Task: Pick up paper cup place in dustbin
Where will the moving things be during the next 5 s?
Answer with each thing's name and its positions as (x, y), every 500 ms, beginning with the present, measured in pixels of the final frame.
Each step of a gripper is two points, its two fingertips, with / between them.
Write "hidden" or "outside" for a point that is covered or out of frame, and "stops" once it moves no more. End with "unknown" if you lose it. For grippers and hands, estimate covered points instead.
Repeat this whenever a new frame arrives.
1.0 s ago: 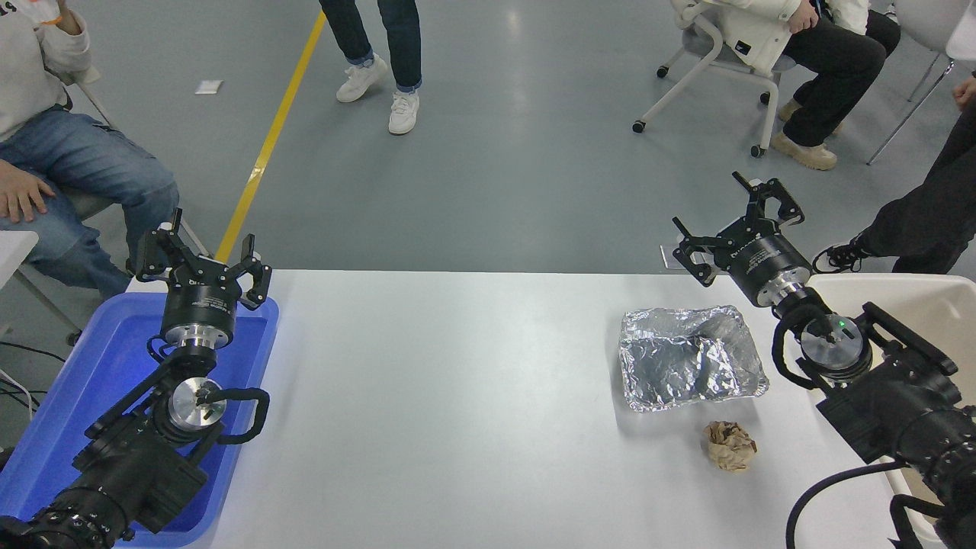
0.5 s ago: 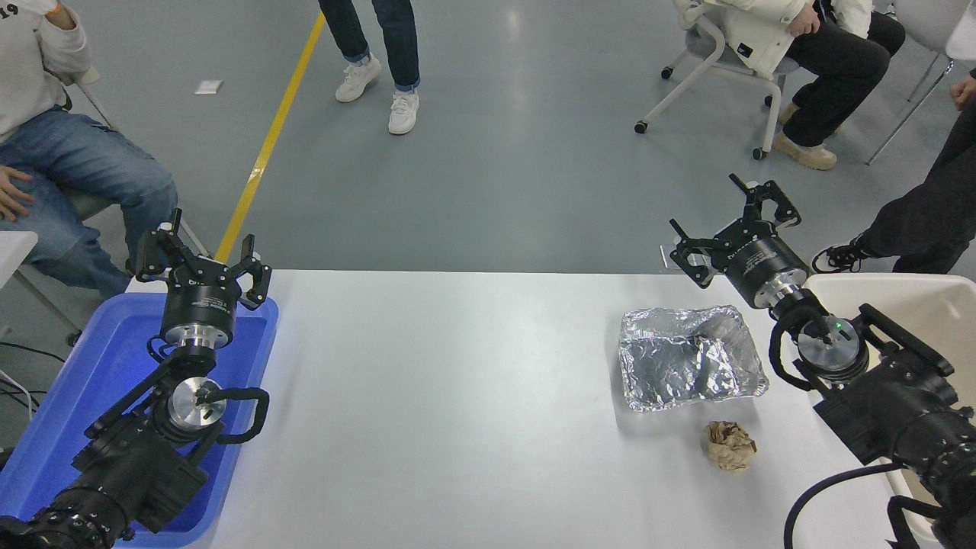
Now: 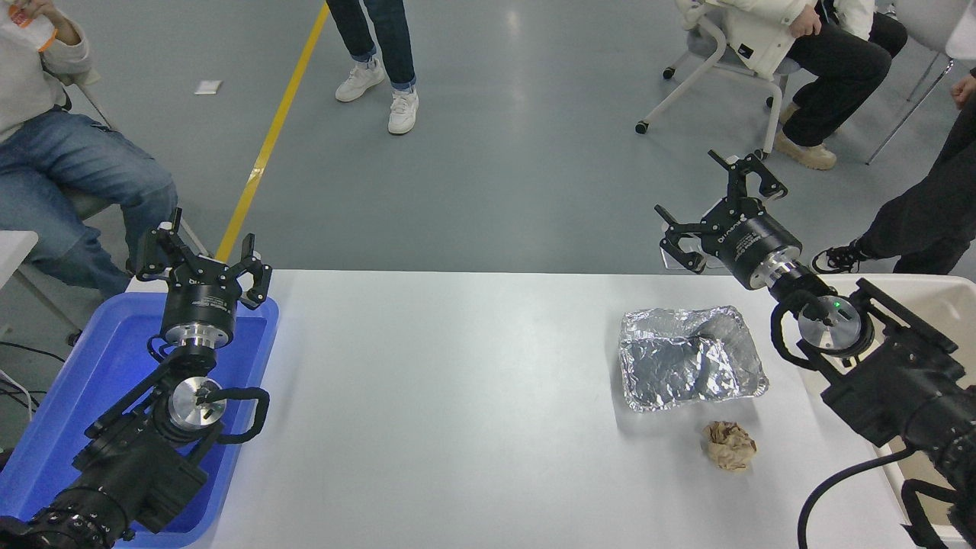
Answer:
robot's right gripper: (704, 155)/(656, 206) (694, 129)/(683, 195) (707, 187)/(758, 223) (753, 288)/(829, 293) (782, 344)/(868, 336) (879, 312)/(967, 298) (906, 314)/outside (875, 335)/(950, 333) (859, 346)/(929, 350) (870, 361)/(904, 365) (882, 365)/(882, 365)

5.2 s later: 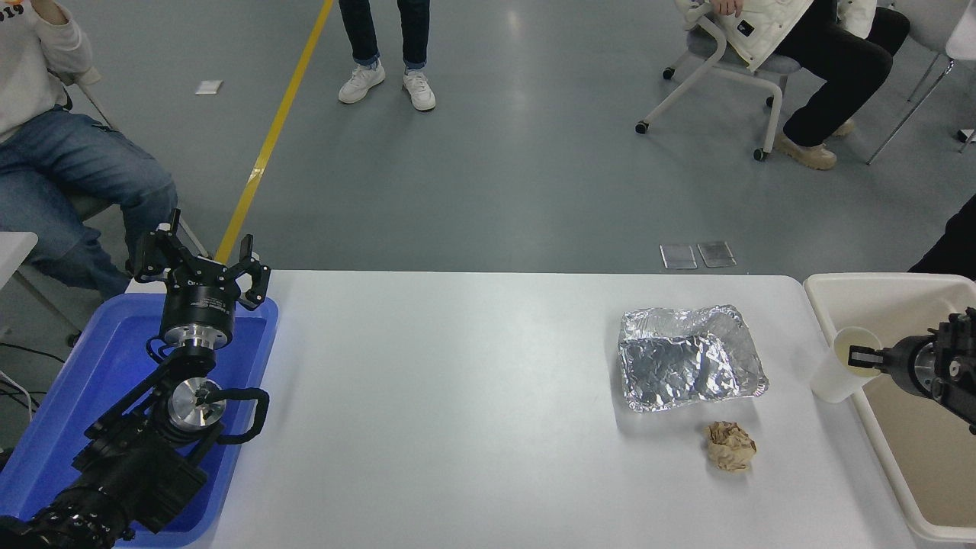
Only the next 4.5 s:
white paper cup: (846, 364) (893, 287) (955, 206) hidden hidden (952, 365) (923, 383) hidden hidden hidden
robot's right gripper: (875, 359)/(875, 359) (925, 281)/(925, 281) outside outside outside outside (926, 371)/outside (877, 332)/(922, 377) (838, 278)/(892, 310) (775, 297)/(849, 298)

